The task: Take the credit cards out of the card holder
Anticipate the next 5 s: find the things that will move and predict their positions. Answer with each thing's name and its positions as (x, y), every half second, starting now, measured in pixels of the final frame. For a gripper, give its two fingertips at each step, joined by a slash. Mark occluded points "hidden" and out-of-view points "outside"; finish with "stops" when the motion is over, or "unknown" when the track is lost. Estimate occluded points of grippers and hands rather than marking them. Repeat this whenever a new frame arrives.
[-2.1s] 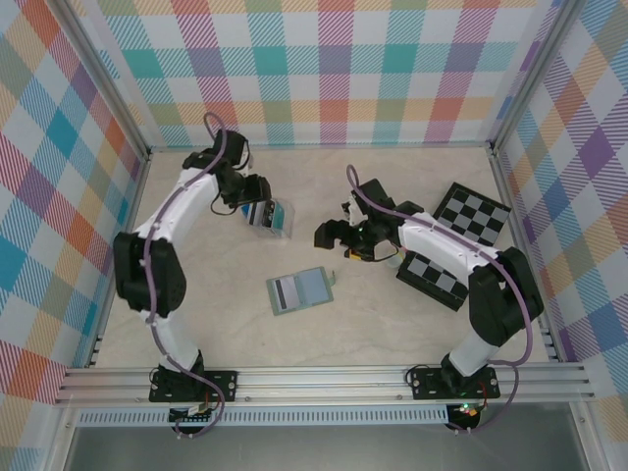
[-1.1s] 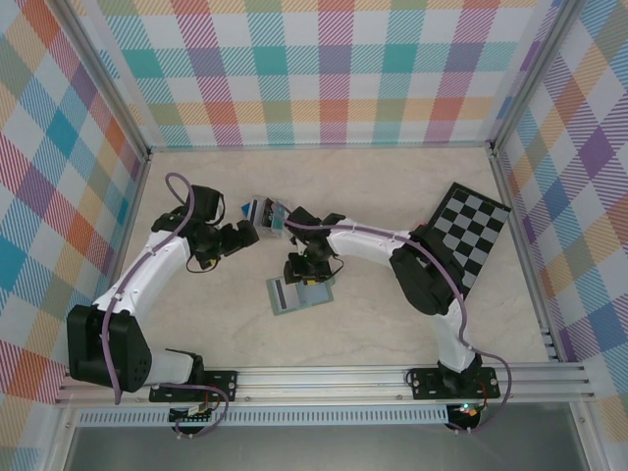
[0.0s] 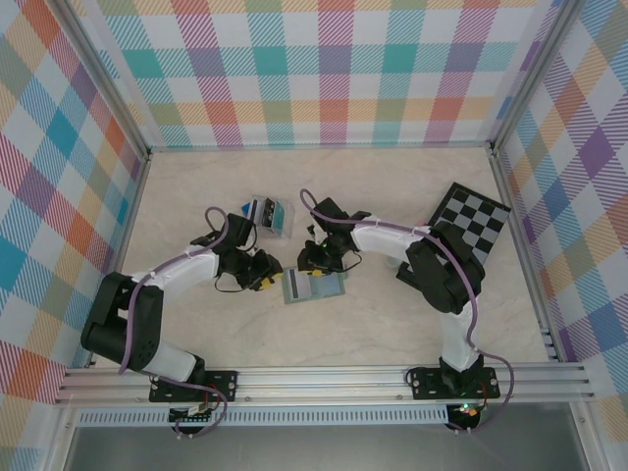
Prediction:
white card with black stripe: (300, 285) (300, 285) (301, 284) (301, 283) (301, 283) (301, 283) (305, 281) (306, 281) (306, 282) (306, 283) (316, 268)
robot's left gripper: (274, 281)/(283, 279) (288, 282)/(291, 281) (291, 284)/(293, 283) (290, 284)/(291, 284) (290, 284)/(291, 284) (288, 285)/(291, 284) (287, 285)/(290, 285) (289, 277)/(292, 276) (295, 285)/(296, 285) stops
robot's right gripper: (303, 269)/(311, 270) (306, 270)/(312, 271) (306, 271)/(311, 272) (308, 273)/(313, 273) (307, 274)/(310, 274) (308, 273)/(308, 273) (314, 271)/(314, 271) (314, 271)/(315, 272) (310, 274)/(314, 274) (309, 276)/(311, 276) (325, 261)/(325, 261)

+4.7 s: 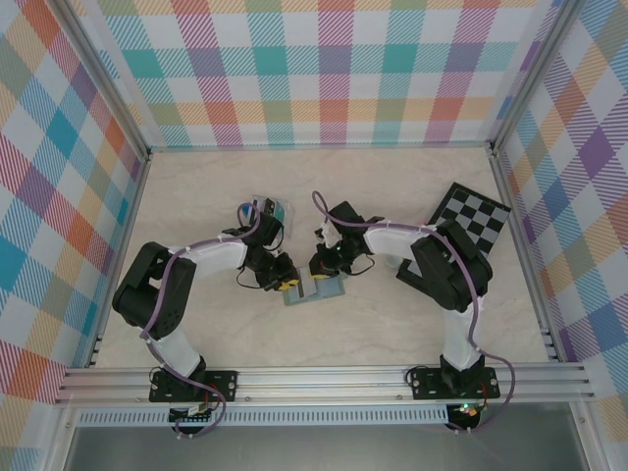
white card with black stripe: (306, 282) (323, 259) (324, 242) (316, 222) (318, 220) (298, 216) (284, 214) (269, 213) (255, 211) stops
robot's left gripper: (292, 285)/(296, 285) (288, 279)/(297, 277) (291, 230)/(306, 225) (311, 223)/(316, 221) (315, 216)/(315, 216) (295, 210)/(295, 210) (251, 205)/(251, 205) (248, 196)/(248, 196) (254, 200)/(254, 200) (246, 198)/(260, 201) (223, 197)/(254, 198)
robot's right gripper: (312, 273)/(313, 273) (328, 250)/(328, 250) (330, 232)/(330, 232) (324, 214)/(325, 215) (326, 215)/(327, 218) (343, 214)/(358, 225) (355, 219)/(382, 231) (356, 222)/(383, 234) (355, 224)/(382, 236) (355, 224)/(382, 236) (343, 233)/(372, 240)

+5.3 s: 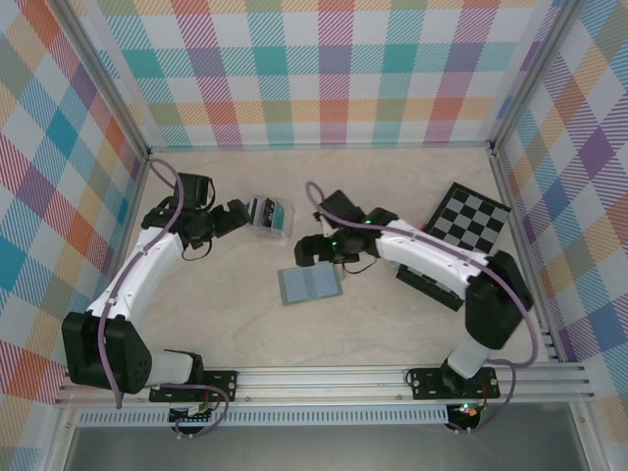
green card holder: (310, 283) (310, 283) (310, 283) (310, 283) (310, 283) (310, 283) (313, 283) (313, 281) (314, 281) (310, 281) (295, 281)
robot's left gripper: (210, 227)/(245, 226) (211, 256)/(244, 249) (223, 255)/(249, 249) (253, 266)/(265, 261) (281, 283)/(289, 280) (286, 288)/(289, 287) (290, 285)/(292, 284) (295, 280)/(297, 279) (295, 277)/(299, 276) (293, 275)/(294, 275) (278, 273)/(278, 273)
robot's right gripper: (304, 257)/(334, 253) (295, 281)/(324, 271) (303, 285)/(328, 274) (309, 283)/(328, 275) (310, 282)/(328, 275) (311, 282)/(328, 275) (313, 281)/(329, 276) (311, 280)/(327, 277) (307, 281)/(322, 278) (309, 275)/(324, 272) (311, 264)/(328, 260)

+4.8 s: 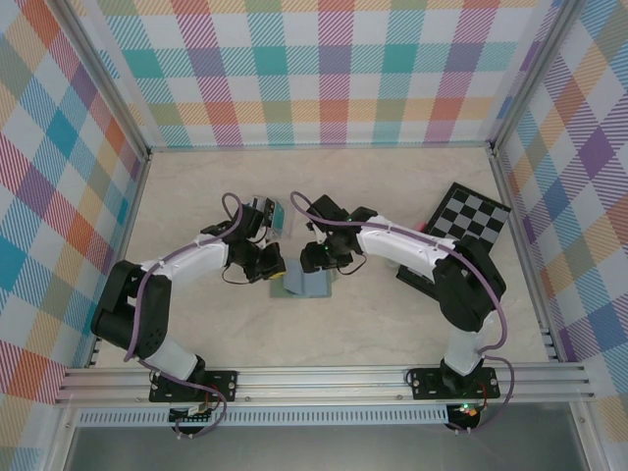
green card holder: (301, 281) (286, 283) (286, 283) (286, 283) (289, 282) (291, 281) stops
robot's left gripper: (285, 274)/(285, 274) (277, 271)/(286, 272) (293, 270)/(303, 271) (269, 276)/(284, 276) (260, 278)/(276, 276) (260, 281)/(277, 279) (270, 281)/(283, 279) (285, 275)/(295, 273) (295, 274)/(305, 272) (290, 265)/(299, 264) (278, 272)/(285, 270)
robot's right gripper: (309, 266)/(326, 262) (312, 264)/(329, 260) (314, 263)/(331, 259) (317, 263)/(335, 260) (310, 274)/(327, 272) (311, 278)/(328, 276) (312, 280)/(328, 278) (312, 281)/(328, 278) (319, 277)/(335, 275) (336, 254)/(352, 254) (308, 265)/(316, 264)

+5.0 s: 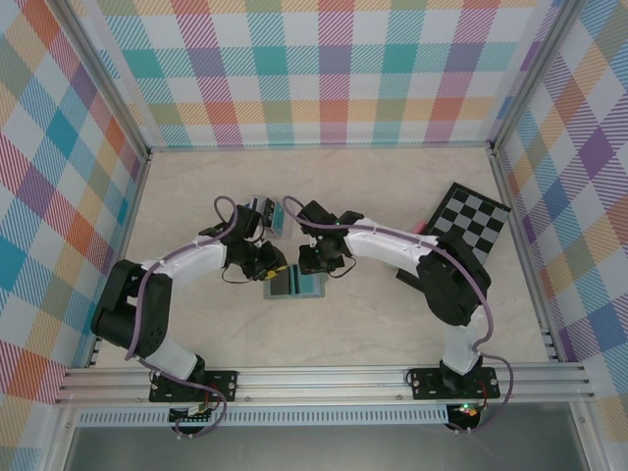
teal card with black stripe: (303, 280) (303, 280) (303, 280) (303, 280) (297, 278) (286, 278) (285, 267) (291, 248) (295, 236) stops
robot's left gripper: (279, 271)/(286, 270) (288, 274)/(294, 273) (289, 277)/(294, 276) (294, 276)/(297, 275) (288, 273)/(288, 273) (275, 271)/(275, 271) (276, 260)/(276, 260) (284, 238)/(284, 238) (285, 235)/(285, 235) (286, 232)/(287, 230) (290, 229)/(291, 228)
robot's right gripper: (308, 267)/(316, 266) (310, 272)/(318, 271) (308, 275)/(315, 274) (307, 275)/(315, 275) (308, 275)/(315, 275) (307, 273)/(317, 272) (298, 254)/(313, 258) (291, 243)/(299, 249) (294, 238)/(295, 240) (290, 233)/(291, 235) (290, 234)/(291, 236)

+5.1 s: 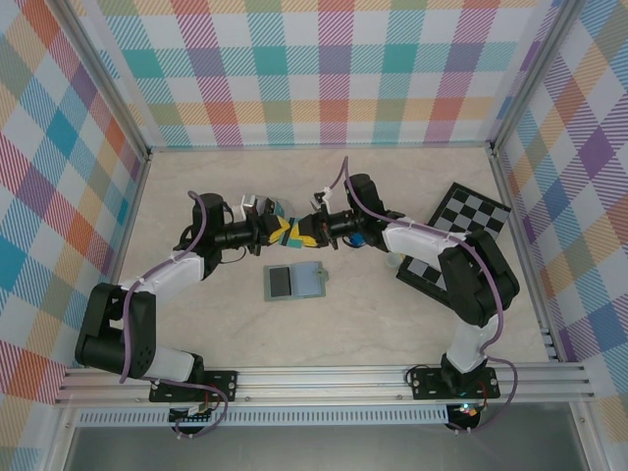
teal card with black stripe: (292, 233) (286, 225) (280, 218) stops
robot's left gripper: (290, 228)/(290, 228) (285, 221)/(285, 221) (267, 196)/(267, 196) (277, 208)/(277, 208) (279, 205)/(279, 205) (272, 204)/(285, 207) (226, 211)/(256, 213) (216, 263)/(250, 262) (246, 284)/(264, 280) (262, 281)/(271, 278) (269, 277)/(273, 276)
robot's right gripper: (291, 235)/(292, 237) (307, 228)/(322, 242) (329, 231)/(355, 242) (336, 238)/(363, 249) (337, 238)/(365, 249) (335, 238)/(361, 249) (309, 249)/(331, 254) (286, 271)/(301, 272) (289, 275)/(297, 276) stops

